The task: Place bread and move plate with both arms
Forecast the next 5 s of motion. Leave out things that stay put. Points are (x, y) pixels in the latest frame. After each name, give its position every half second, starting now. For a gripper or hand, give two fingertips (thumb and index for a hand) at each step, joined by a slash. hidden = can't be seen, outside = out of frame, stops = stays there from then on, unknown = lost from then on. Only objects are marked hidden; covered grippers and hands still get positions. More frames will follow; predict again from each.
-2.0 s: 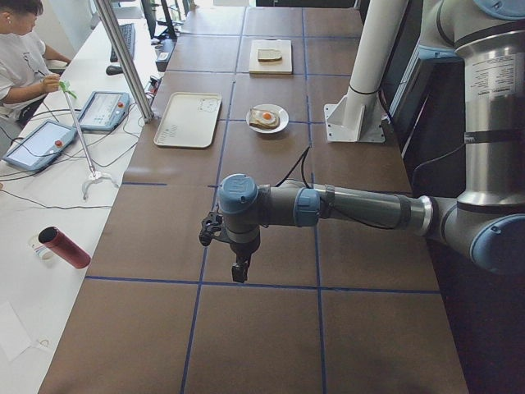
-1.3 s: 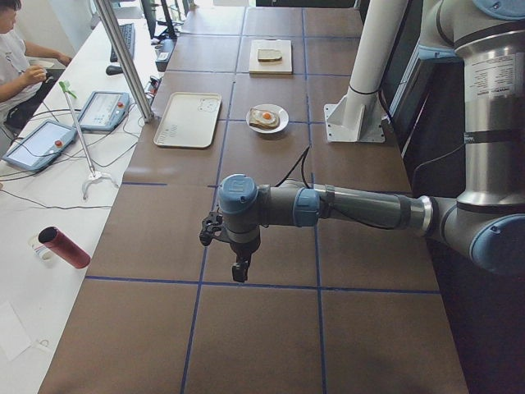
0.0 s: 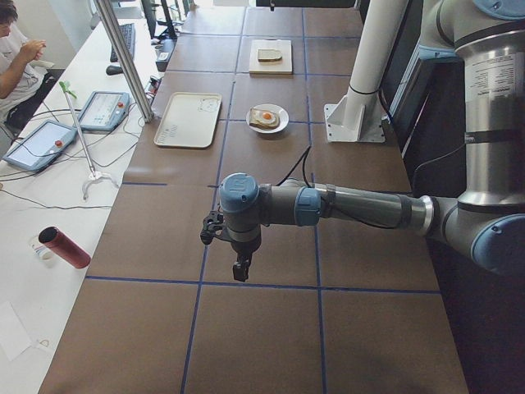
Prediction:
hand (person's right) on the left: (41, 42)/(46, 44) (43, 58)/(47, 61) (41, 63)/(45, 67) (38, 67)/(42, 72) (35, 71)/(39, 77) (37, 87)/(41, 92) (38, 103)/(42, 107) stops
hand (person's left) on the right: (39, 49)/(43, 48) (38, 57)/(44, 59) (32, 48)/(37, 47) (26, 36)/(28, 32) (21, 25)/(20, 19) stops
robot's right gripper: (272, 16)/(271, 14) (267, 30)/(267, 28) (267, 43)/(268, 41) (271, 50)/(271, 48) (272, 53)/(272, 51) (272, 54)/(272, 53) (273, 55)/(272, 54) (275, 58)/(275, 57) (276, 56)/(276, 56) (273, 54)/(273, 54) (266, 54)/(266, 54)

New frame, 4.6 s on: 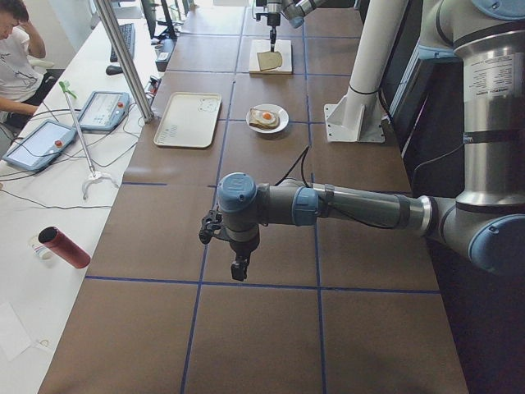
plain bread slice: (269, 61) (261, 62) (256, 68) (257, 85) (257, 103) (263, 111) stops
hand (person's left) on the right: (21, 25)/(20, 18) (20, 24)/(20, 18) (20, 23)/(22, 17) (23, 22)/(28, 14) (25, 21)/(34, 12) (24, 19)/(32, 10) (23, 19)/(27, 11) (22, 22)/(22, 15) stops
robot's left gripper: (244, 277)/(253, 249) (242, 276)/(252, 248) (242, 275)/(252, 248) (242, 276)/(252, 248) (242, 276)/(252, 248) (242, 276)/(252, 249) (242, 276)/(252, 248) (240, 272)/(251, 245) (223, 261)/(238, 237) (217, 237)/(226, 212) (232, 201)/(240, 179)
robot's right gripper: (272, 54)/(272, 54) (264, 54)/(264, 54) (253, 64)/(253, 64) (258, 89)/(258, 89) (267, 101)/(267, 101) (272, 104)/(272, 104) (272, 106)/(272, 107) (264, 95)/(266, 91) (247, 62)/(246, 55) (250, 27)/(245, 20) (268, 9)/(263, 3)

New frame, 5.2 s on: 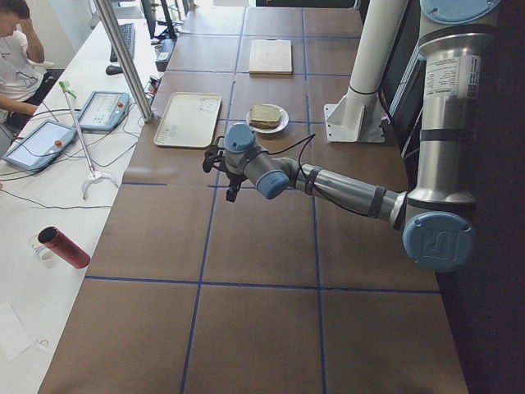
plain bread slice: (265, 115) (265, 115) (265, 115) (265, 115) (265, 115) (265, 114) (264, 112) (264, 112) (265, 110) (265, 108) (243, 103)
white round plate: (267, 119) (267, 119) (267, 119) (267, 119) (267, 119) (267, 119) (267, 117) (267, 117) (268, 115) (269, 113) (247, 107)
toast with fried egg: (264, 118) hidden hidden (264, 118) (264, 118) (264, 118) (263, 117) (263, 117) (264, 115) (265, 113) (243, 108)
hand (person's right) on the left: (39, 107)/(42, 111) (39, 107)/(42, 111) (34, 91)/(37, 93) (21, 42)/(21, 36) (14, 25)/(11, 17) (11, 26)/(7, 19) outside (15, 24)/(26, 18) (14, 20)/(19, 13) (13, 16)/(10, 7) (13, 20)/(10, 12)
hand (person's left) on the right: (21, 22)/(20, 16) (22, 19)/(25, 11) (22, 18)/(26, 9) (20, 22)/(21, 13) (20, 19)/(19, 10) (21, 14)/(20, 4) (21, 16)/(20, 8) (25, 17)/(27, 8) (23, 14)/(24, 5) (19, 10)/(17, 2) (22, 14)/(22, 7)
robot's left gripper: (238, 187)/(244, 165) (250, 150)/(249, 128) (267, 130)/(265, 110) (271, 132)/(268, 114) (271, 136)/(268, 119) (271, 133)/(269, 122) (270, 133)/(269, 128) (271, 134)/(270, 129) (273, 129)/(272, 127) (274, 120)/(273, 119) (256, 112)/(256, 111)

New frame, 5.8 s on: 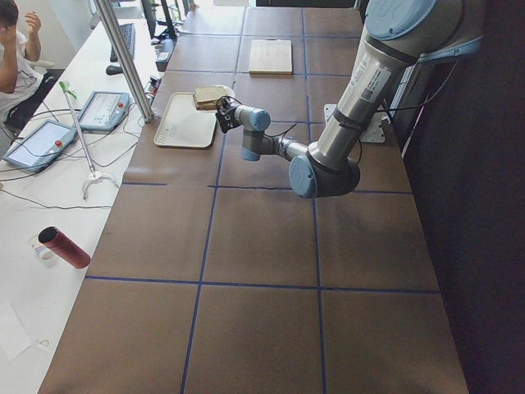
plain bread slice: (210, 94) (200, 100) (191, 106) (186, 109) (186, 110) hidden hidden (186, 110) stops
white round plate: (214, 98) (204, 104) (193, 111) (188, 114) stops
toast with fried egg: (210, 100) (200, 106) (191, 112) (185, 115) (185, 116) hidden hidden (185, 116) stops
hand (person's right) on the left: (14, 27)/(11, 21) (11, 34)/(8, 27) (7, 40)/(4, 34) (16, 60)/(14, 56) (37, 95)/(38, 97) (41, 99)/(44, 103) stops
hand (person's left) on the right: (26, 21)/(29, 14) (21, 19)/(23, 13) (15, 18)/(17, 11) (27, 30)/(30, 25) (58, 58)/(65, 56) (69, 63)/(74, 62) (69, 62)/(74, 61) (70, 61)/(75, 60) (67, 63)/(73, 62) (74, 55)/(80, 54) (87, 39)/(95, 37)
robot's left gripper: (208, 112)/(208, 111) (199, 116)/(198, 116) (198, 120)/(197, 118) (198, 133)/(191, 116) (198, 148)/(198, 131) (187, 170)/(198, 155) (189, 226)/(204, 206) (218, 276)/(229, 250) (237, 297)/(245, 269) stops

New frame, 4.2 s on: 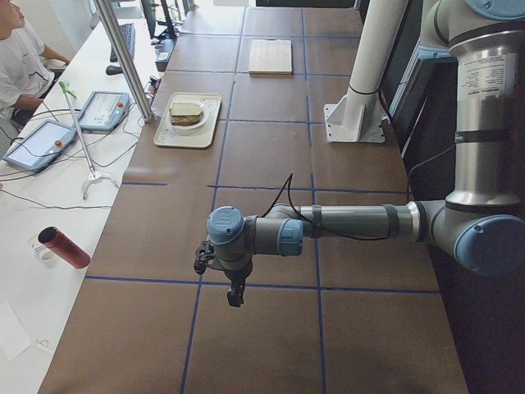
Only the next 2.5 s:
hand (person's left) on the right: (66, 64)/(71, 63) (79, 48)/(86, 47) (93, 32)/(101, 30) (106, 20)/(114, 18) (113, 23)/(122, 20) (120, 25)/(130, 22)

